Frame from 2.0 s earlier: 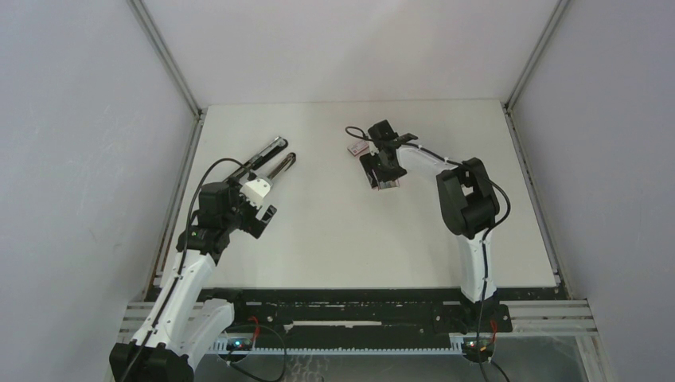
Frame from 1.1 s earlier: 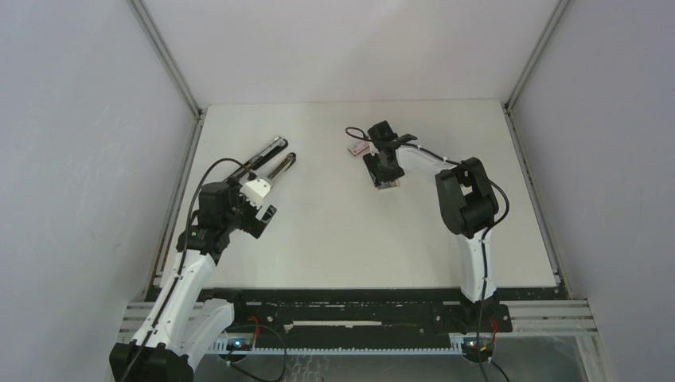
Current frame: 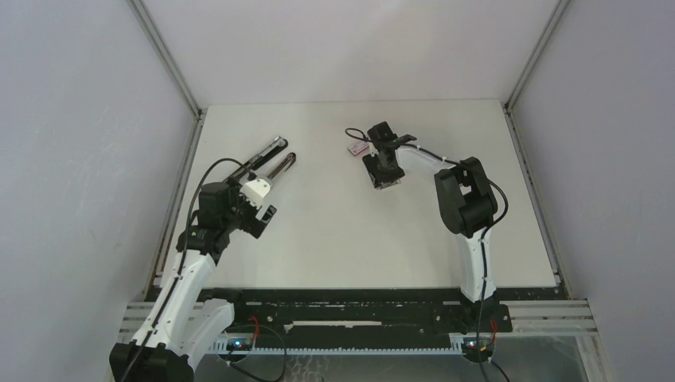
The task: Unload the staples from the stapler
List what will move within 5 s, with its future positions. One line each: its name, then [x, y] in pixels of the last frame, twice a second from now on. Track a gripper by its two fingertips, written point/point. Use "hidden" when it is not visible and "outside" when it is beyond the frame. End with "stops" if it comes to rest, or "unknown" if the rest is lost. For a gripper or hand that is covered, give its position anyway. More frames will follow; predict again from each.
red and white staple box sleeve: [359, 148] [359, 148] [359, 148] [359, 148] [359, 148] [361, 149] [368, 156] [377, 168] stops
robot's left gripper: [242, 198]/[267, 217] [250, 176]/[273, 195] [305, 124]/[325, 145] [334, 120]/[356, 134] [343, 139]/[366, 136] [358, 141]/[376, 135] [368, 149]/[385, 146] [384, 162]/[399, 165] [373, 162]/[390, 166] [329, 143]/[348, 149] [307, 155]/[328, 166]
robot's right gripper: [378, 187]/[390, 182] [381, 167]/[400, 161] [409, 146]/[432, 142] [436, 158]/[460, 156] [441, 160]/[465, 159] [439, 159]/[463, 159] [438, 159]/[461, 159] [433, 162]/[455, 162] [414, 161]/[435, 160] [401, 168]/[422, 164] [392, 170]/[413, 163]

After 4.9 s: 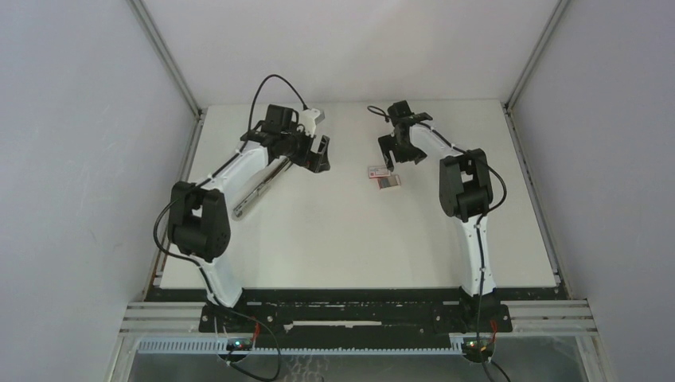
red and white staple box sleeve: [378, 171] [364, 176] [351, 181] stops
robot's left gripper: [309, 156]/[329, 167] [304, 151]/[324, 166] [314, 159]/[328, 179] [342, 161]/[347, 186] [343, 171]/[346, 195] [345, 174]/[350, 197] stops
robot's right gripper: [393, 170]/[415, 163] [376, 174]/[397, 165] [371, 177]/[392, 169] [411, 156]/[436, 148] [403, 164]/[421, 152] [400, 178]/[414, 177] [400, 181]/[409, 181] [396, 180]/[403, 180] stops

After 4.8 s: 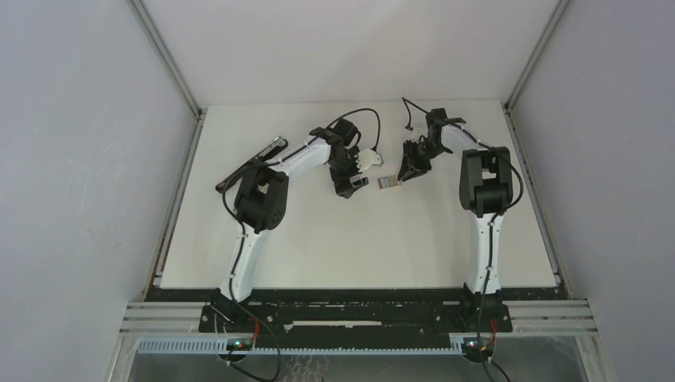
small cardboard tray of staples: [389, 181] [388, 181] [386, 183] [382, 179] [379, 178] stops
robot's right gripper: [399, 179]/[403, 179] [396, 181]/[398, 181] [395, 182]/[396, 182] [391, 178]/[392, 178] [385, 176]/[386, 176] stops

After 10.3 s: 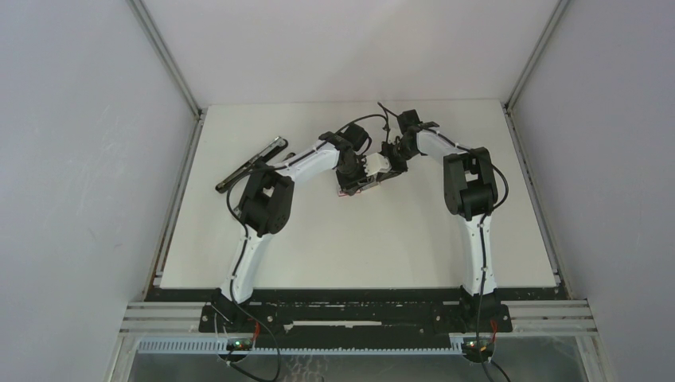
robot's left gripper: [350, 185]/[353, 195] [351, 185]/[354, 195] [351, 186]/[355, 196] [351, 186]/[355, 196] [351, 186]/[356, 196] [350, 186]/[356, 195] [350, 186]/[356, 195] [351, 183]/[358, 196] [336, 161]/[351, 181] [328, 187]/[345, 194] [332, 190]/[349, 192]

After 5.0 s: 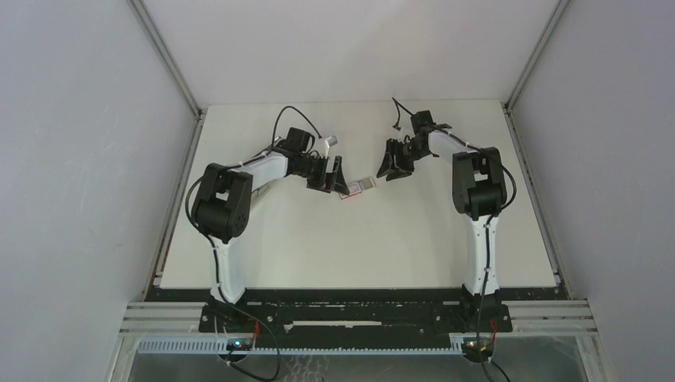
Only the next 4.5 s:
small cardboard tray of staples: [365, 184] [364, 185] [362, 186] [359, 187] [353, 188] [351, 190] [350, 190] [350, 190] [350, 190] hidden
robot's right gripper: [377, 177]/[385, 179] [371, 180]/[379, 182] [366, 183]/[373, 185] [362, 185]/[369, 187] [356, 187]/[362, 189] [352, 190]/[358, 192] [353, 189]/[359, 190] [356, 183]/[363, 184] stops

